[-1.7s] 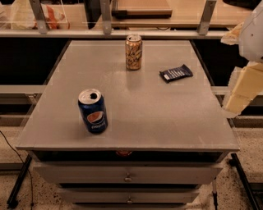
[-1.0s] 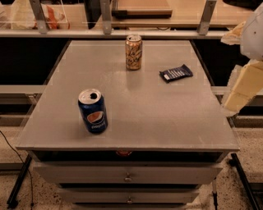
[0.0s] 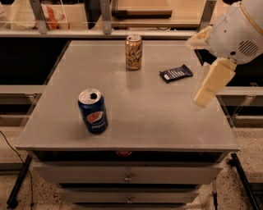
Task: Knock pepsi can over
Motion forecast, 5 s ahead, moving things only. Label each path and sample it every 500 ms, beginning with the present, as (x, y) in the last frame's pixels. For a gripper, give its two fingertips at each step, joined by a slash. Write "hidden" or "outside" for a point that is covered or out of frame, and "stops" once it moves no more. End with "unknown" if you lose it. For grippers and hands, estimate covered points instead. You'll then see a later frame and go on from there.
robot gripper with cream fingers: (195, 108)/(187, 43) (173, 122)/(164, 62) (152, 132)/(144, 75) (138, 138)/(133, 81) (133, 142)/(128, 84) (123, 146)/(119, 87) (112, 148)/(110, 89) (101, 151)/(101, 90) (92, 152)/(93, 91) (88, 148)/(90, 96) (86, 136)/(88, 102)

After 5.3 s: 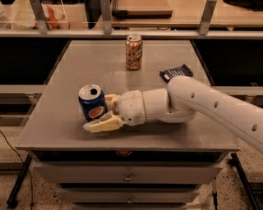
blue Pepsi can: (94, 107) (93, 104) (92, 100) (89, 95) (86, 90) (81, 95) (77, 99) (76, 104) stops
robot gripper with cream fingers: (86, 128)/(87, 104) (87, 124)/(87, 103) (87, 121)/(87, 100) (90, 115)/(88, 95) (93, 109)/(88, 89) (93, 110)/(86, 91) (93, 110)/(84, 93) (96, 111)/(84, 95) (95, 110)/(82, 94) (97, 110)/(80, 92) (103, 114)/(76, 88)

